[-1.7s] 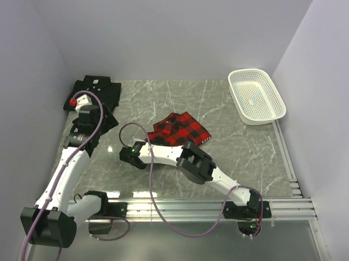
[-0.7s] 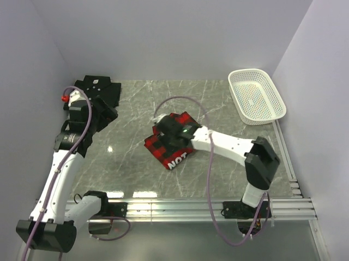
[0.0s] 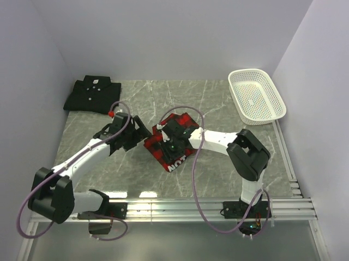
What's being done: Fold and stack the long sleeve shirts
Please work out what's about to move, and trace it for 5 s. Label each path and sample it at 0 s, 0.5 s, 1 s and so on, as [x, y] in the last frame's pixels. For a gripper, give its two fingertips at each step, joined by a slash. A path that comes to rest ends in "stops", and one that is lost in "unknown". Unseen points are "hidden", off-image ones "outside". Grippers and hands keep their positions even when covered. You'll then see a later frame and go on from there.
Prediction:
red and black plaid shirt: [176, 141] [172, 140] [168, 138] [159, 135] [158, 134] [158, 134] [158, 133] [153, 124] [150, 119] [151, 116] [151, 112]
robot's left gripper: [137, 144]/[150, 134] [146, 154]/[157, 147] [140, 140]/[144, 138] [116, 119]/[128, 114] [124, 137]/[133, 123] [149, 159]/[155, 144] [160, 151]/[162, 137] [151, 137]/[151, 131] [140, 135]/[144, 121] [145, 128]/[148, 120] [143, 123]/[143, 121]
robot's right gripper: [166, 163]/[171, 160] [195, 119]/[202, 120] [194, 136]/[198, 138] [174, 139]/[178, 140] [189, 117]/[199, 120] [194, 131]/[204, 134] [194, 132]/[203, 134] stops

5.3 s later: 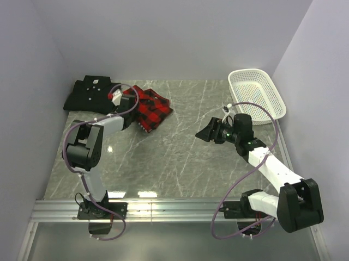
red and black plaid shirt: [146, 107] [124, 103] [103, 100] [86, 96] [90, 94] [93, 92] [93, 93] [94, 94] stops
robot's left gripper: [135, 115]/[137, 113] [121, 102]/[123, 102] [106, 91]/[108, 90] [84, 105]/[85, 103] [92, 103]/[92, 100] [95, 94]/[95, 92] [100, 112]/[98, 98] [86, 94]/[88, 86] [99, 108]/[100, 103] [79, 94]/[89, 79] [62, 89]/[84, 79]
robot's right gripper: [196, 134]/[204, 136] [196, 136]/[205, 137] [197, 137]/[206, 138] [198, 137]/[207, 138] [198, 138]/[207, 139] [198, 138]/[207, 139] [198, 138]/[207, 139] [197, 138]/[206, 139] [197, 138]/[206, 139] [205, 126]/[216, 127] [229, 113]/[246, 117]

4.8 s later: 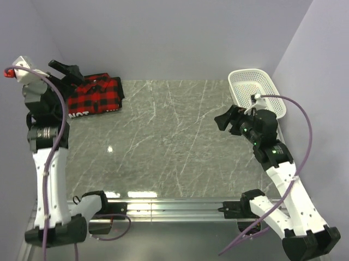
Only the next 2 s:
robot's left gripper: [60, 80]/[77, 66] [42, 126]/[63, 113] [64, 147]/[79, 133] [66, 145]/[81, 131] unknown
robot's right gripper: [216, 118]/[230, 120] [248, 116]/[267, 121] [248, 131]/[268, 135] [248, 131]/[267, 135] unknown

